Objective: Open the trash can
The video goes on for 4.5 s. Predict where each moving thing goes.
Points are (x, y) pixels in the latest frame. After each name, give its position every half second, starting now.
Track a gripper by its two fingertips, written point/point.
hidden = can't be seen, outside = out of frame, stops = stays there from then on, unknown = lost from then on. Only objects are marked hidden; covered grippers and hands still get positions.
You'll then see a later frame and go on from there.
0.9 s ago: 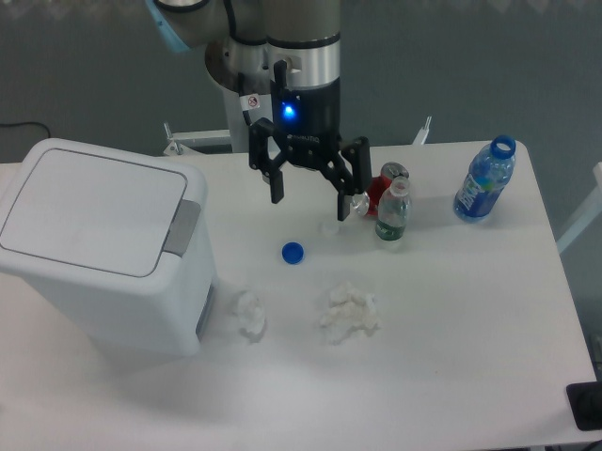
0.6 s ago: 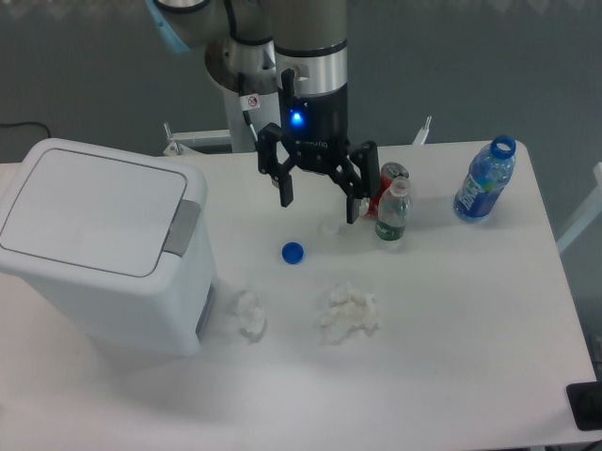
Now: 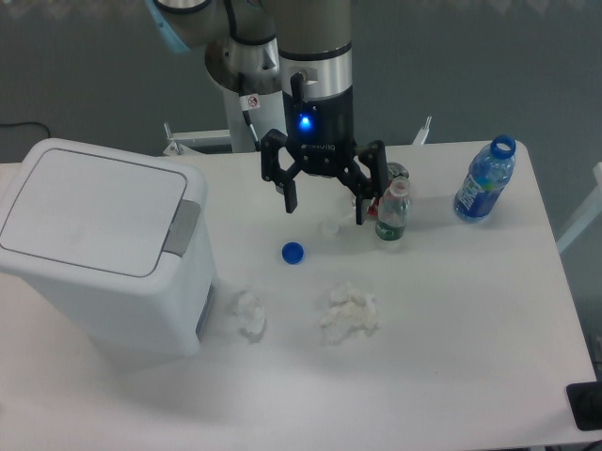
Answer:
white trash can lid: (93, 211) (93, 211) (93, 211) (93, 211) (93, 211) (93, 211) (93, 211) (63, 187) (32, 166) (21, 164)
gripper: (359, 222)/(295, 210) (365, 215)/(295, 214) (326, 227)/(256, 226) (294, 234)/(223, 229) (267, 246)/(197, 238) (261, 247)/(191, 238) (261, 248)/(192, 239) (261, 248)/(193, 238) (268, 247)/(199, 238) (317, 241)/(247, 233)

